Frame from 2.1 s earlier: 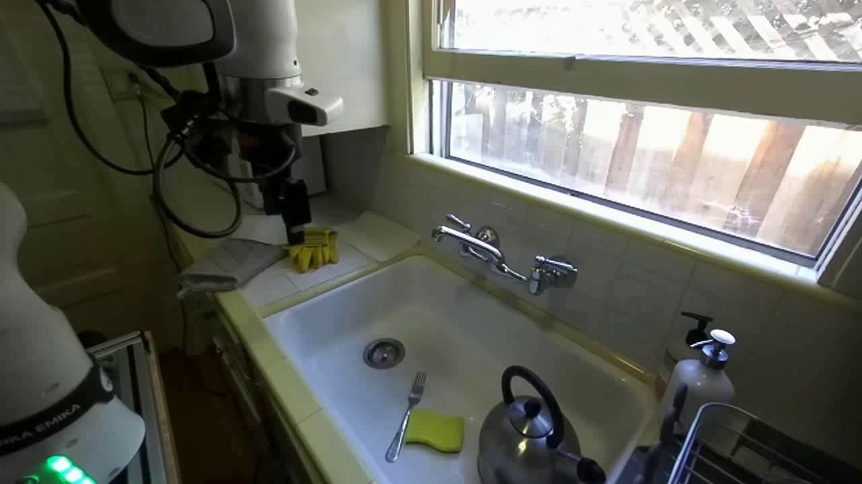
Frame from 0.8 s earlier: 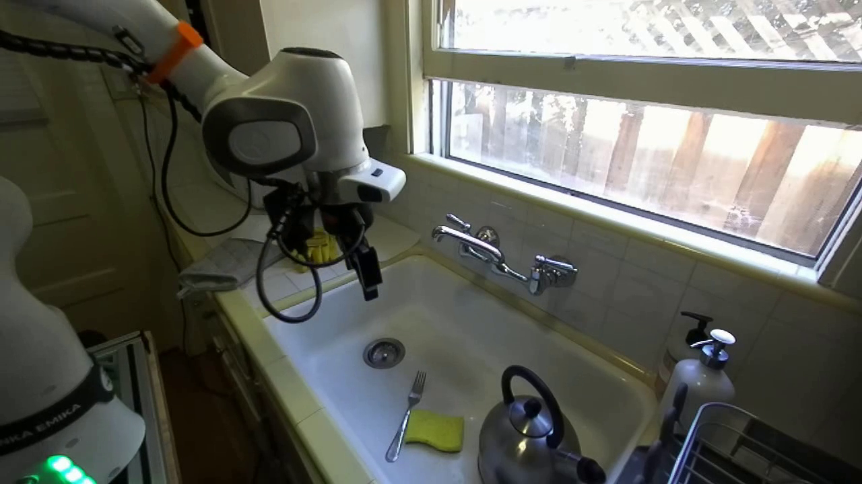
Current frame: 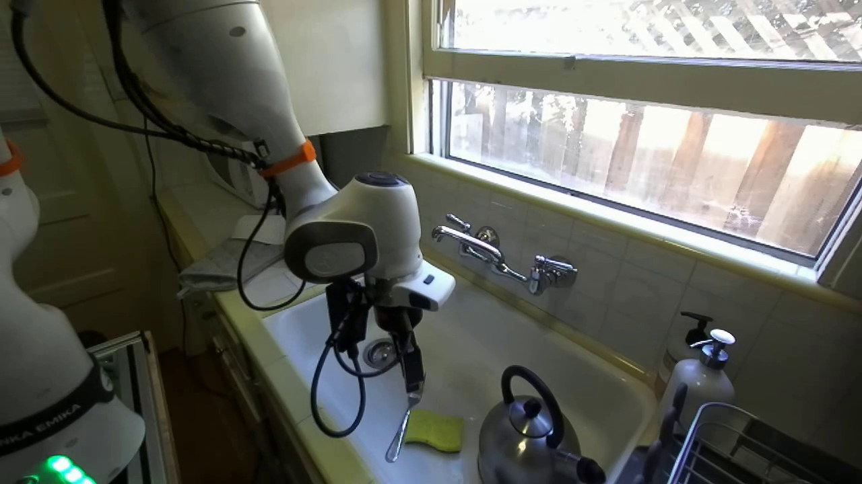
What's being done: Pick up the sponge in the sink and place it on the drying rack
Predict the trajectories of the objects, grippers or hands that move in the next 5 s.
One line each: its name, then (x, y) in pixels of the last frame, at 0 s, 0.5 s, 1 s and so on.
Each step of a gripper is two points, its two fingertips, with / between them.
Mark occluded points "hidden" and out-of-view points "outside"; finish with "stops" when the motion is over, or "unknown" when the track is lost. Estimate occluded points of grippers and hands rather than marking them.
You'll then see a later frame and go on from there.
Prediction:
yellow sponge: (435, 430) (435, 430) (435, 430) (435, 430) (435, 430) (434, 430) (435, 431) (442, 435) (443, 431) (434, 408) (424, 384)
gripper: (412, 387)/(399, 352) (420, 406)/(408, 369) (421, 402)/(410, 365) (439, 410)/(428, 375) (448, 421)/(436, 389) (454, 434)/(443, 404) (455, 434)/(449, 418) (458, 426)/(458, 425) (462, 420)/(462, 419) (451, 395)/(450, 394) (441, 369)/(440, 368)

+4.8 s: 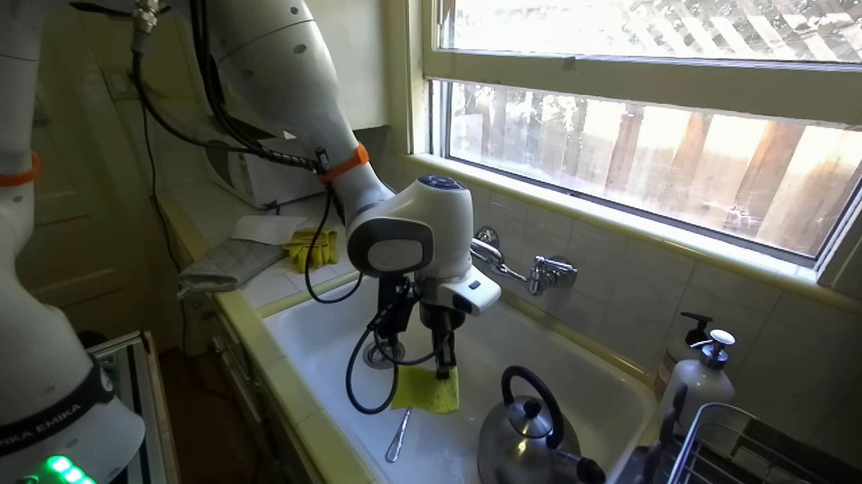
yellow sponge: (426, 389) (421, 377) (426, 375) (452, 381) (510, 376) (568, 373) (618, 377) (669, 380) (707, 406) (716, 436) (708, 440)
gripper: (443, 377)/(443, 376) (438, 362)/(438, 361) (438, 363)/(437, 361) (469, 368)/(469, 366) (528, 364)/(528, 362) (607, 343)/(607, 341) (677, 353)/(677, 351) (692, 362)/(692, 360) (737, 387)/(737, 384) (746, 435)/(748, 432) (741, 438)/(742, 435)

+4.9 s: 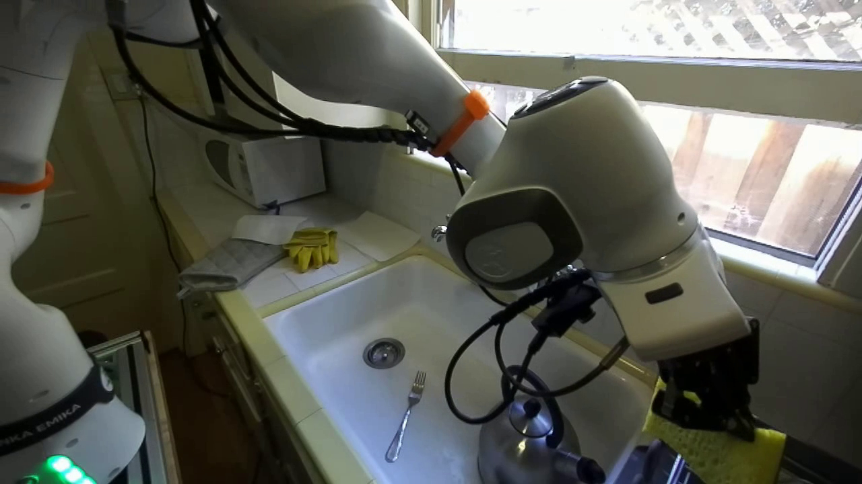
yellow sponge: (711, 440) (702, 442) (699, 444) (690, 451) (681, 458) (679, 464) (676, 464) (669, 465) stops
gripper: (743, 435)/(745, 432) (726, 436)/(728, 434) (720, 439)/(722, 437) (698, 461)/(701, 460) (697, 474)/(700, 474) (692, 483)/outside (686, 477)/(689, 477) (670, 475)/(673, 475) (666, 476)/(669, 476) (658, 475)/(661, 475) (639, 469)/(684, 466)

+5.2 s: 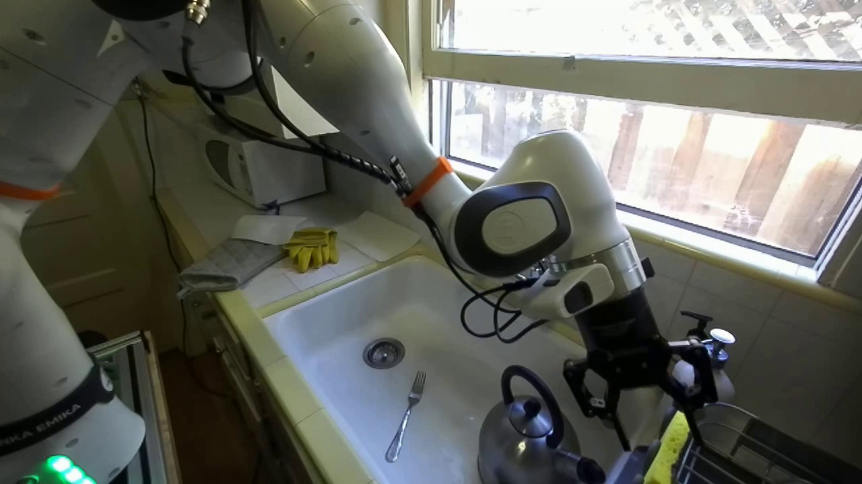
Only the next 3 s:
gripper: (631, 448)/(694, 442) (622, 376)/(696, 351) (636, 375)/(690, 331) (656, 392)/(676, 332) (661, 403)/(644, 338) (673, 394)/(621, 335) (635, 353)/(577, 313)

